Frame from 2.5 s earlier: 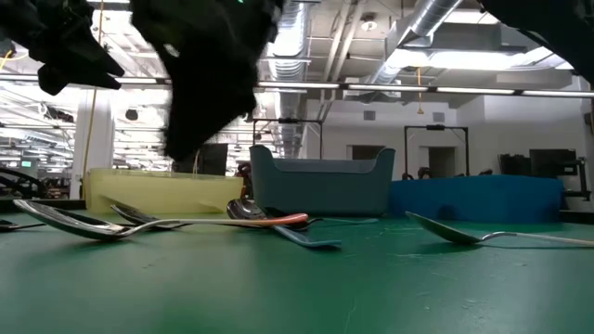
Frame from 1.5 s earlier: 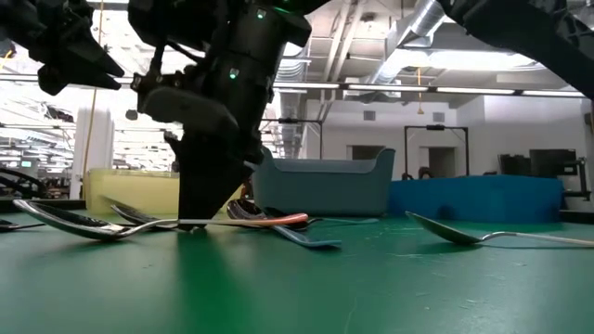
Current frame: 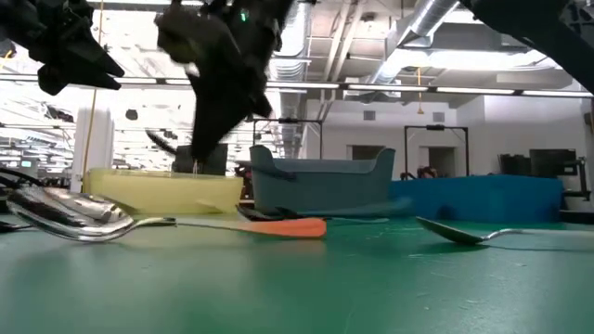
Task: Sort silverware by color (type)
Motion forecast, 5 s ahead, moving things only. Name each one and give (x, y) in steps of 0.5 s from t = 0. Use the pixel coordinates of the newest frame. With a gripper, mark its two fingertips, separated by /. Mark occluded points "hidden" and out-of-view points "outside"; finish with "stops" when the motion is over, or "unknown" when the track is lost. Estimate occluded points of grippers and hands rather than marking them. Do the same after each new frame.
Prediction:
black-handled spoon: (215, 160) (236, 117) (258, 82) (294, 63) (340, 40) (355, 48) (346, 73) (339, 92) stops
blue-handled fork: (334, 212) (339, 221) (343, 228) stops
robot's right gripper: (195, 160)/(195, 161) (215, 89)/(215, 90) (246, 80)/(246, 81) (281, 63)/(281, 64) (331, 32)/(331, 32) (348, 49)/(348, 49) (326, 79)/(326, 79) stops

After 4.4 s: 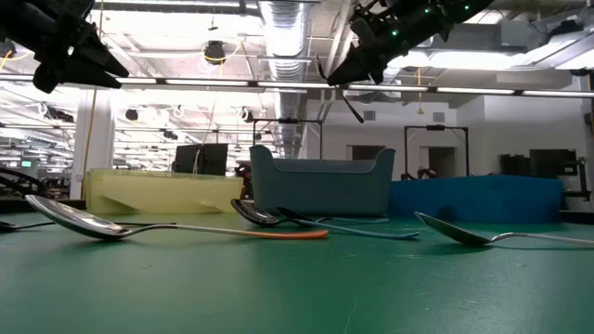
black-handled spoon: (339, 91) (338, 91) (326, 110) (322, 136) (327, 157) (329, 161) (324, 159) (322, 173) (323, 178) hidden hidden
robot's right gripper: (327, 82)/(327, 82) (326, 81)/(326, 82) (313, 101)/(313, 101) (311, 139)/(311, 140) (319, 157)/(319, 157) (323, 159)/(323, 159) (317, 152)/(317, 152) (312, 163)/(312, 163) (314, 179)/(314, 179) (311, 176)/(314, 176) (307, 154)/(313, 155)

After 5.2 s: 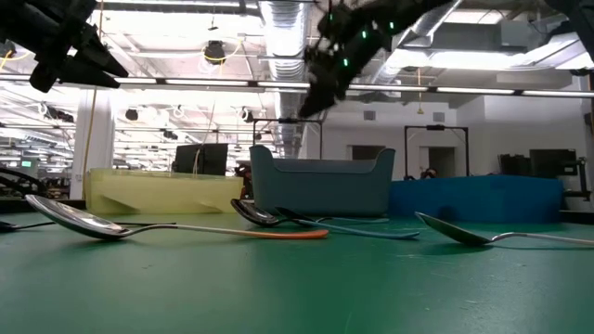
robot's right gripper: (300, 121)/(305, 123) (314, 12)/(318, 16) outside outside (379, 2)/(379, 18) outside outside outside outside outside outside/(408, 3)

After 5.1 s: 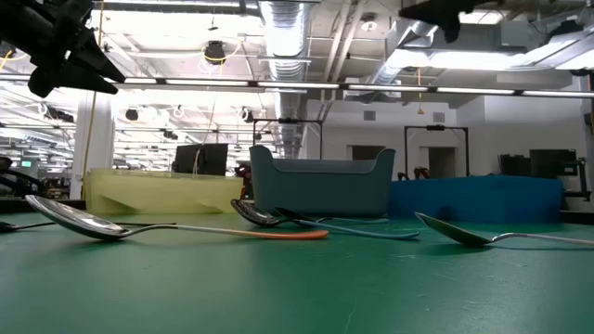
robot's left gripper: (118, 92)/(125, 83) (117, 95)/(123, 85) (118, 93)/(124, 84) (118, 93)/(124, 84) (118, 92)/(125, 83) (114, 97)/(120, 86) (102, 100)/(104, 87) stops
robot's right gripper: outside/(398, 12) (364, 45)/(368, 64) outside/(326, 23) outside/(296, 10) outside/(310, 24) (310, 23)/(318, 44) (302, 15)/(310, 36) (299, 6)/(307, 30) outside/(308, 16) outside outside

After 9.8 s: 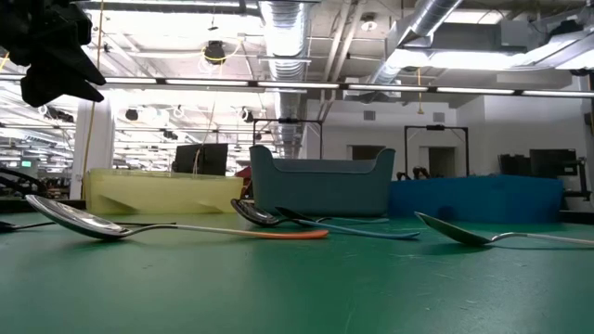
robot's left gripper: (102, 100)/(105, 87) (102, 100)/(104, 87) (100, 105)/(102, 93) (109, 99)/(114, 86) (124, 84)/(131, 70) (124, 85)/(131, 70) (128, 56)/(129, 36) outside outside outside (142, 49)/(139, 33)
robot's right gripper: outside outside outside outside outside outside outside/(368, 6) outside outside outside/(325, 18) (355, 74)/(361, 81)

